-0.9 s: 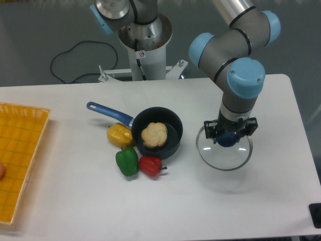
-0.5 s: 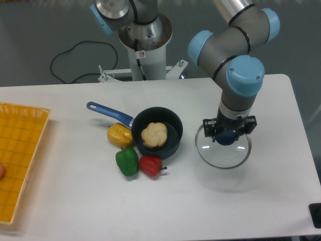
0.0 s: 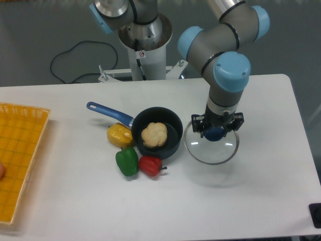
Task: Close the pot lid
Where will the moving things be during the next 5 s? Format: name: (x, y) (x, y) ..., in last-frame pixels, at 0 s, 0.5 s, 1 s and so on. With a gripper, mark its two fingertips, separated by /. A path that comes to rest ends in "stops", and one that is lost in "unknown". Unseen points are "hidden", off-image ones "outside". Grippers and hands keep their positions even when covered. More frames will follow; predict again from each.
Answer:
glass lid with blue knob: (212, 141) (198, 134) (182, 130) (168, 131) (161, 127) (160, 126) (159, 127) (158, 128) stops
gripper: (221, 135)/(204, 136) (208, 126)/(191, 126) (192, 121)/(175, 121) (175, 124)/(159, 124) (169, 118)/(153, 118) (169, 119)/(153, 119) (169, 120)/(153, 120) (166, 122)/(150, 122) stops

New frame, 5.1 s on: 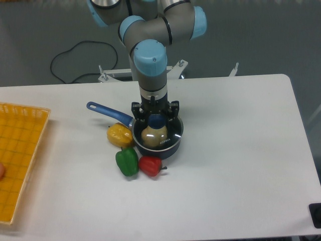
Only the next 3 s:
gripper: (166, 123)/(150, 124) (167, 123)/(150, 124) (166, 124)/(149, 124) (170, 123)/(146, 124) (174, 123)/(147, 124) (191, 121)/(162, 119) (233, 114)/(205, 104)

